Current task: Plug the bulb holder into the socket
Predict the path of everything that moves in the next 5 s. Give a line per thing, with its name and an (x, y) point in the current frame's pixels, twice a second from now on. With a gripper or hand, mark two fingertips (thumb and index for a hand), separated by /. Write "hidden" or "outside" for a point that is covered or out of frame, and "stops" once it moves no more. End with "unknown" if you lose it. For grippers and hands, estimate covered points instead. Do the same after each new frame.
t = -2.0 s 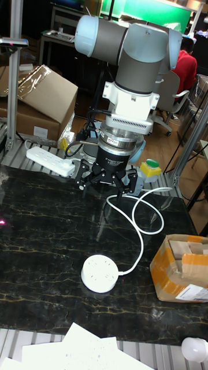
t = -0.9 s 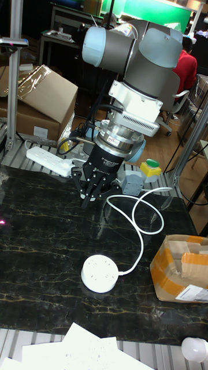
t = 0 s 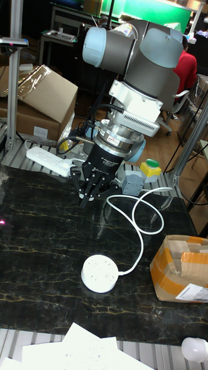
cardboard box with orange tape: (185, 268) (185, 268) (185, 268) (185, 268) (185, 268) (185, 268) (185, 268) (184, 269) (179, 280) (172, 298) (112, 304)
black two-finger gripper: (81, 207)/(84, 208) (81, 207)/(84, 208) (81, 207)/(84, 208) (90, 211)/(93, 212) (101, 215)/(105, 216) (103, 216)/(106, 217) (97, 215)/(100, 216) (89, 212)/(92, 213) (85, 209)/(88, 211) stops
hand on the left: outside outside outside outside outside outside outside outside (196, 251)/(187, 243) (184, 259)/(171, 257) (145, 280)/(128, 266)

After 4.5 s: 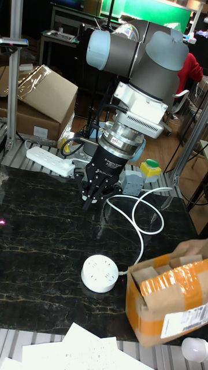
cardboard box with orange tape: (172, 298) (112, 304) (53, 309) hidden hidden hidden hidden hidden hidden hidden hidden
small wooden block: hidden hidden hidden hidden hidden hidden hidden hidden (87, 231) (84, 231) (81, 230)
white bulb holder with red switch: hidden hidden (206, 294) (206, 296) (206, 299) (205, 303) (205, 304) (204, 304) (204, 303) (204, 301) (203, 299)
black two-finger gripper: (84, 209)/(87, 210) (83, 209)/(87, 210) (83, 209)/(86, 210) (83, 209)/(86, 210) (83, 209)/(86, 210) (83, 209)/(86, 210) (89, 210)/(93, 211) (100, 212)/(103, 213) (106, 212)/(109, 213) (104, 210)/(108, 211) (102, 208)/(106, 209)
hand on the left: (184, 259)/(171, 257) (145, 280)/(128, 266) (107, 301)/(85, 275) (114, 309)/(93, 288) (139, 316)/(121, 307) (164, 322)/(148, 326) (151, 301)/(138, 304) (114, 260)/(102, 256) (101, 240)/(90, 233) (145, 260)/(136, 262) (189, 281)/(183, 291)
hand on the right: outside outside (207, 301)/(200, 297) (207, 303)/(199, 299) (207, 308)/(198, 303) (207, 312)/(196, 307) (207, 313)/(196, 309) (207, 313)/(196, 309) (206, 312)/(195, 309) (203, 310)/(193, 307) (200, 307)/(191, 305)

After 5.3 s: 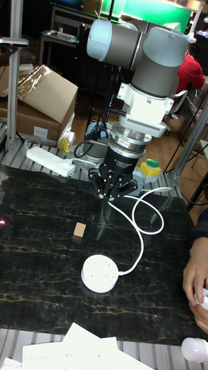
white bulb holder with red switch: (203, 298) (147, 266) (91, 233) (80, 227) stops
black two-finger gripper: (101, 207)/(105, 208) (98, 205)/(107, 207) (94, 203)/(109, 207) (95, 205)/(107, 207) (97, 207)/(104, 209) (97, 208)/(101, 209) (95, 206)/(99, 207) (97, 204)/(101, 205) (99, 203)/(104, 204) (104, 203)/(108, 204) (106, 206)/(110, 207)
hand on the left: (207, 289)/(201, 303) (153, 261)/(142, 265) (98, 234)/(82, 227) (117, 243)/(105, 235) (166, 267)/(162, 262) (196, 282)/(196, 279) stops
hand on the right: (199, 307)/(190, 304) (202, 301)/(189, 305) (206, 296)/(188, 307) outside outside outside outside outside outside outside outside

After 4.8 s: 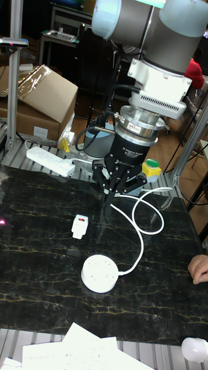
black two-finger gripper: (106, 204)/(110, 205) (106, 209)/(110, 209) (106, 213)/(110, 214) (105, 214)/(108, 215) (99, 204)/(103, 205) (91, 201)/(104, 203) (81, 197)/(105, 201) (79, 204)/(101, 207) (78, 211)/(96, 214) (76, 217)/(93, 221) (74, 219)/(97, 224)

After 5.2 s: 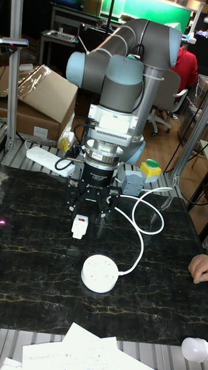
blank white paper sheet: (89, 355) (89, 355) (89, 355) (89, 355) (89, 355) (89, 355) (89, 355) (88, 355) (87, 355) stops
black two-finger gripper: (73, 220)/(98, 225) (72, 220)/(95, 225) (71, 221)/(93, 225) (71, 223)/(92, 227) (70, 224)/(91, 228) (70, 224)/(90, 229) (70, 224)/(90, 229) (70, 224)/(89, 229) (71, 224)/(89, 228) (72, 224)/(88, 228) (71, 223)/(88, 227)
hand on the left: (195, 283)/(196, 279) (160, 310)/(150, 301) (125, 337)/(104, 323) (116, 351)/(100, 337) (107, 357)/(97, 345) (112, 356)/(99, 348) (120, 354)/(102, 350) (118, 358)/(98, 355) (114, 364)/(93, 362) (109, 369)/(88, 368) (111, 369)/(90, 366)

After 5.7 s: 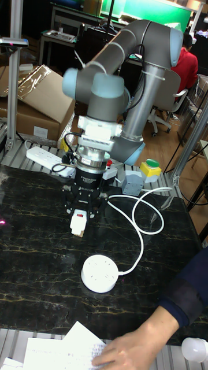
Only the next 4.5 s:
white bulb holder with red switch: (78, 222) (86, 221) (94, 219) (104, 224) (111, 228) (115, 231) (115, 233) (112, 233) (109, 232) (107, 232)
round white power socket: (100, 274) (100, 274) (100, 274) (100, 274) (99, 273) (96, 272) (97, 270) (104, 269) (110, 267) (114, 266)
handwritten paper sheet: (74, 356) (95, 352) (115, 348) (164, 322) (194, 307) (197, 304) (198, 301) (198, 299) (197, 296) (197, 294)
white light bulb: (196, 350) (196, 350) (196, 350) (196, 350) (197, 353) (200, 361) (202, 367) stops
black two-finger gripper: (70, 222)/(87, 225) (78, 221)/(95, 224) (85, 221)/(103, 223) (95, 227)/(114, 227) (102, 231)/(121, 230) (105, 234)/(124, 234) (106, 235)/(125, 236) (102, 234)/(122, 236) (99, 233)/(119, 235) (97, 233)/(117, 235)
hand on the left: (114, 369)/(93, 363) (121, 357)/(107, 344) (128, 345)/(121, 325) outside outside outside (127, 237)/(120, 227) (137, 244)/(133, 235) (147, 252)/(146, 243) (153, 257)/(154, 248)

